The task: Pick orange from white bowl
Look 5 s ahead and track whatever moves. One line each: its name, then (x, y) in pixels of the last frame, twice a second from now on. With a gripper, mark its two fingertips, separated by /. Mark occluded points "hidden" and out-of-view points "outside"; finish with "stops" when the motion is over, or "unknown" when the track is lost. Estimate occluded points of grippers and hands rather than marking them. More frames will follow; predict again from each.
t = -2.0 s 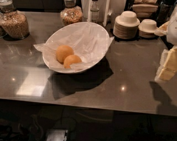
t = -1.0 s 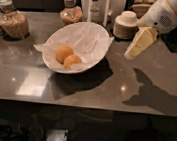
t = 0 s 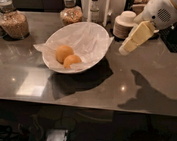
robot gripper with yellow fingers: (122, 51)/(134, 21) (100, 37)/(114, 21) (76, 29)/(100, 18) (55, 35)/(89, 22) (33, 42)/(77, 25) (32, 43)/(78, 27) (32, 44)/(77, 30) (35, 45)/(77, 34) (40, 45)/(76, 36) (43, 46)/(76, 38) (47, 50)/(77, 42)

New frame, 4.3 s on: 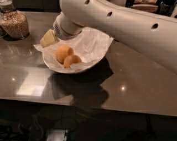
robot gripper with yellow fingers: (42, 45)/(75, 37) (46, 49)/(76, 41) (50, 53)/(77, 45) (52, 54)/(78, 48) (54, 55)/(78, 49) (56, 53)/(78, 48) (56, 55)/(78, 48) (54, 58)/(76, 52) (54, 59)/(74, 53) (55, 59)/(72, 52) (54, 56)/(71, 51)

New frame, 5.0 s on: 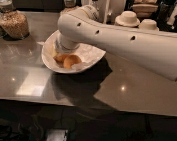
orange: (63, 53) (67, 42) (71, 36) (74, 35) (77, 36) (82, 39) (88, 42) (92, 43) (102, 44) (102, 42) (103, 36)
robot gripper with yellow fingers: (54, 56)/(71, 51) (57, 43)/(70, 38) (61, 35)/(69, 32) (64, 33)/(70, 30) (67, 34)/(72, 31) (73, 39)/(77, 35) (78, 44)/(82, 38) (82, 45)/(85, 39) (91, 47)/(94, 40) (90, 46)/(94, 38) (90, 42)/(93, 32)

